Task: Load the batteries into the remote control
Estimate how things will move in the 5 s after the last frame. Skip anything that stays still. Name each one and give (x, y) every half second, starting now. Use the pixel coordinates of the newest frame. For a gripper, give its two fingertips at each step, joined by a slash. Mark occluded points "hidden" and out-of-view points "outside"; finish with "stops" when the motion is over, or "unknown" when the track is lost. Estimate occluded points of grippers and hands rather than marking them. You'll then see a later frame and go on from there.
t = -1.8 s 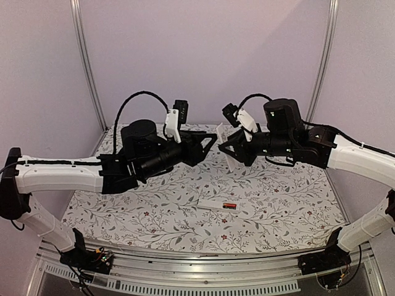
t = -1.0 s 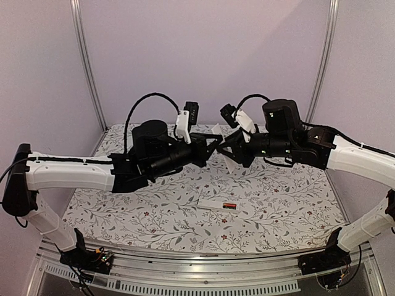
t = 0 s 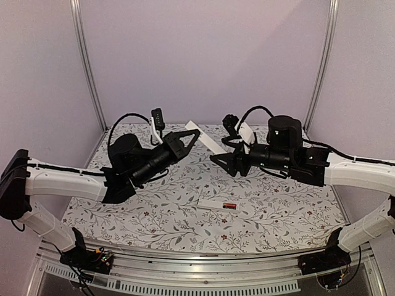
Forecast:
white battery cover: (206, 140) (204, 141) (204, 141) (203, 142) (205, 145) (219, 154) (220, 194) (219, 200) stops
robot's left gripper: (198, 132)/(198, 132) (196, 134)/(196, 134) (196, 134)/(196, 134) (196, 134)/(196, 134) (193, 138)/(195, 136) (174, 141)/(185, 137) (165, 173)/(180, 169) (179, 193)/(191, 192) (191, 191)/(200, 190) (191, 196)/(200, 195) (194, 198)/(201, 197)
robot's right gripper: (211, 158)/(221, 142) (206, 155)/(214, 143) (207, 151)/(212, 143) (207, 150)/(211, 143) (208, 152)/(213, 145) (223, 162)/(227, 156) (226, 197)/(227, 191) (224, 203)/(225, 197) (223, 206)/(224, 200) stops

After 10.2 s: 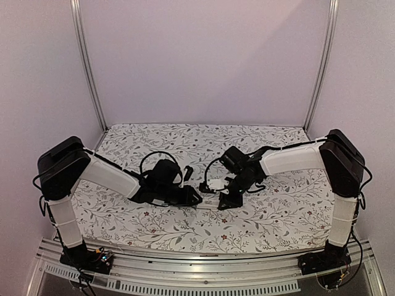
robot's left gripper: (197, 201)/(201, 200) (196, 201)/(201, 200) (195, 201)/(200, 201) (193, 196)/(198, 195) (186, 200)/(190, 201) (190, 202)/(193, 203) (194, 205)/(196, 206) (183, 202)/(189, 205) (154, 173)/(177, 179) (151, 171)/(174, 176) (150, 170)/(172, 175)
robot's right gripper: (220, 209)/(221, 202) (216, 205)/(218, 191) (244, 184)/(249, 182) (254, 203)/(254, 203) (249, 207)/(249, 207) (248, 207)/(248, 207) (239, 207)/(239, 207) (242, 192)/(250, 189) (198, 209)/(204, 188) (201, 214)/(203, 202) (201, 207)/(202, 201)

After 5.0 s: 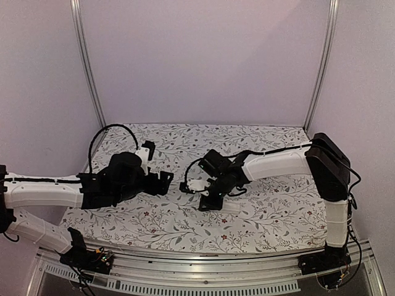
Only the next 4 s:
white battery cover: (220, 205) (204, 148) hidden hidden hidden hidden hidden hidden hidden
white remote control: (219, 206) (206, 147) (201, 141) (202, 139) (169, 176) (166, 183) (164, 188) stops
robot's left gripper: (151, 170)/(173, 176) (174, 160)/(189, 180) (203, 139)/(212, 158) (208, 145)/(212, 150) (171, 179)/(176, 180) (161, 193)/(167, 193) (156, 195)/(177, 194) (131, 159)/(155, 153) (82, 177)/(101, 165)
robot's right gripper: (201, 209)/(202, 203) (189, 138)/(190, 130) (190, 127)/(188, 120) (192, 136)/(193, 114) (226, 121)/(250, 116) (231, 138)/(255, 132) (231, 139)/(256, 132) (263, 144)/(284, 144) (297, 160)/(315, 168)

